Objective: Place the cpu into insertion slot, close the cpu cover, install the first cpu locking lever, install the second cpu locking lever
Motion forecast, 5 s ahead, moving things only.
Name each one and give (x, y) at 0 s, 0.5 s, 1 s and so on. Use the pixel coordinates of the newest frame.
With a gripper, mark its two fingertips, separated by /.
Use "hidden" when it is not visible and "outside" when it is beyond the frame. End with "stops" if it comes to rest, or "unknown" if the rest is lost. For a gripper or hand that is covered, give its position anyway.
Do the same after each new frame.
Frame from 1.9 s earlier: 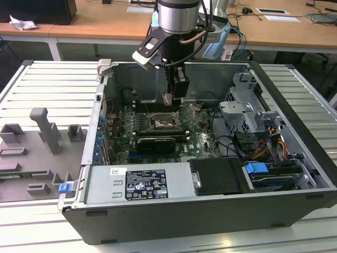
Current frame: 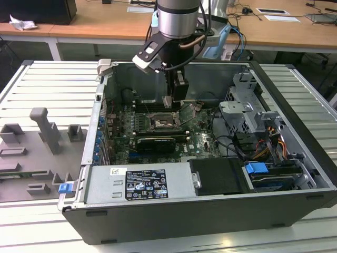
silver square CPU chip: (171, 102) (171, 103) (171, 105) (171, 106) (170, 106) (170, 107) (170, 109) stops
gripper: (175, 111)/(171, 100) (175, 113)/(171, 102) (175, 114)/(171, 103) (175, 115)/(171, 104) (174, 116)/(171, 105) (174, 117)/(171, 106) (174, 118)/(171, 107) (174, 119)/(170, 108) stops

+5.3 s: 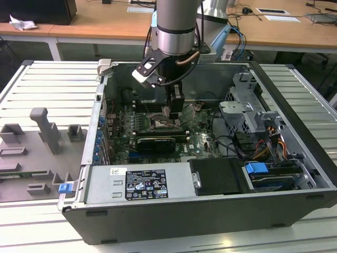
silver square CPU chip: (170, 111) (170, 112) (169, 112) (167, 114) (166, 115) (164, 116) (163, 117) (163, 118) stops
gripper: (173, 121)/(171, 110) (173, 121)/(171, 110) (173, 121)/(171, 110) (170, 123)/(168, 112) (168, 124)/(167, 114) (166, 124)/(164, 114) (164, 127)/(162, 116) stops

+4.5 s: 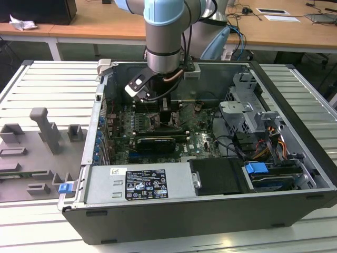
gripper: (164, 129)/(163, 118) (164, 129)/(163, 119) (164, 130)/(162, 117) (164, 128)/(163, 116) (164, 125)/(163, 119) (163, 122)/(163, 122) stops

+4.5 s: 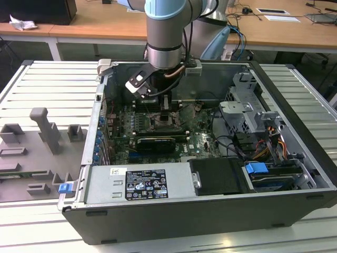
gripper: (164, 122)/(164, 122) (166, 122)/(166, 122) (166, 122)/(166, 122) (166, 122)/(166, 122) (166, 121)/(166, 121) (166, 119)/(166, 119) (166, 118)/(166, 118) stops

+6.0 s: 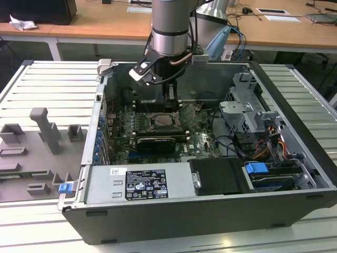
gripper: (168, 115)/(168, 115) (168, 113)/(168, 113) (169, 112)/(169, 112) (169, 111)/(169, 111) (172, 111)/(172, 111) (172, 110)/(172, 109) (173, 110)/(173, 109) (175, 110)/(175, 109) (177, 109)/(177, 109) (179, 109)/(179, 109) (180, 110)/(180, 110)

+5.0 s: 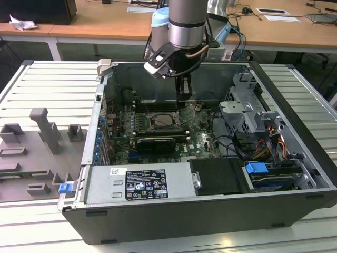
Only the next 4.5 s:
gripper: (180, 110)/(180, 110) (182, 110)/(182, 110) (184, 110)/(184, 110) (188, 110)/(188, 110) (192, 110)/(192, 110) (195, 110)/(195, 110) (198, 110)/(198, 110) (199, 110)/(199, 110) stops

